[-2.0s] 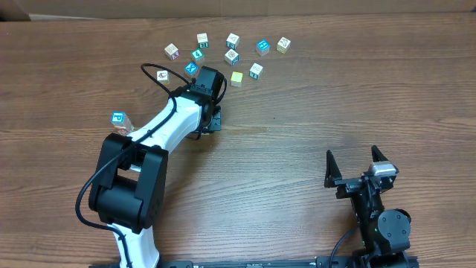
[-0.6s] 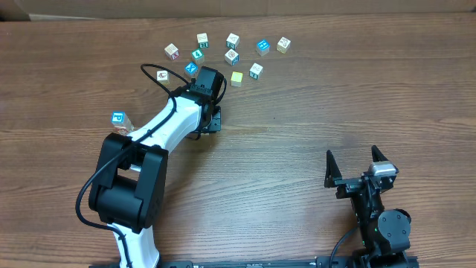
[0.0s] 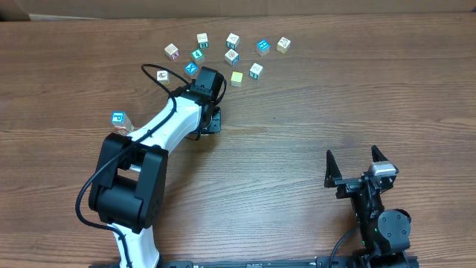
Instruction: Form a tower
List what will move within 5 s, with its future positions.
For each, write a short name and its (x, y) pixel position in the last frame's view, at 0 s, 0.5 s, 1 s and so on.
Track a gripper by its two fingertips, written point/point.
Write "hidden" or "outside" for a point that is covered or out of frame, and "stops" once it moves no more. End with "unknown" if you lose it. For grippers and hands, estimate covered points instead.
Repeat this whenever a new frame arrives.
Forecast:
white wooden letter block: (205, 130) (204, 131) (204, 132) hidden hidden hidden (112, 107) (113, 109) (116, 112) stops
robot's left gripper: (199, 126)/(207, 126) (200, 126)/(206, 126) (198, 128)/(204, 128) (159, 68)/(170, 69) (111, 76)/(121, 77) (98, 88)/(107, 88) (110, 103)/(118, 103) (110, 105)/(120, 105) (111, 107)/(121, 108) stops

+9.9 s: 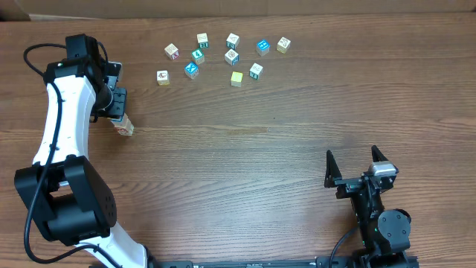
robot's left gripper: (109, 110)/(118, 111) (110, 111)/(120, 113) (107, 110)/(125, 113) (96, 99)/(133, 102) (100, 94)/(137, 95) (124, 78)/(157, 78) (163, 77)/(195, 82) stops

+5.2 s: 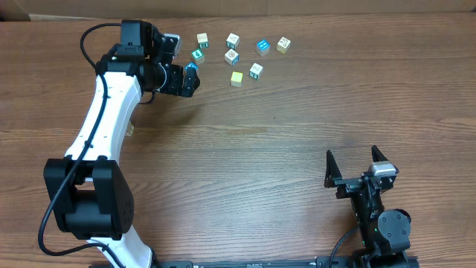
robot's left gripper: (165, 77)/(197, 82) (165, 77)/(197, 82) (165, 77)/(197, 82) (165, 77)/(197, 82) (165, 77)/(197, 82) (165, 77)/(197, 82) (183, 61)/(218, 74) (186, 54)/(223, 71) (178, 63)/(218, 82) (176, 136)/(211, 152) (178, 141)/(212, 155)

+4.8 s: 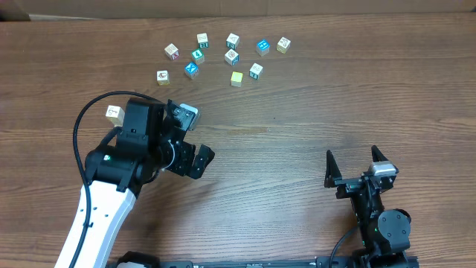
robot's left gripper: (177, 140)/(211, 155) (178, 142)/(212, 156) (174, 159)/(208, 176) (175, 117)/(211, 137) (166, 112)/(207, 136) (161, 134)/(203, 157) (150, 147)/(196, 171) (155, 146)/(199, 170) (167, 149)/(207, 173) (171, 150)/(209, 174) (174, 153)/(211, 176)

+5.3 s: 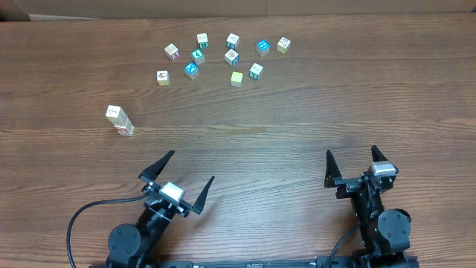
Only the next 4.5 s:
robot's left gripper: (173, 152)/(209, 175) (146, 152)/(185, 165) (134, 153)/(174, 162) stops

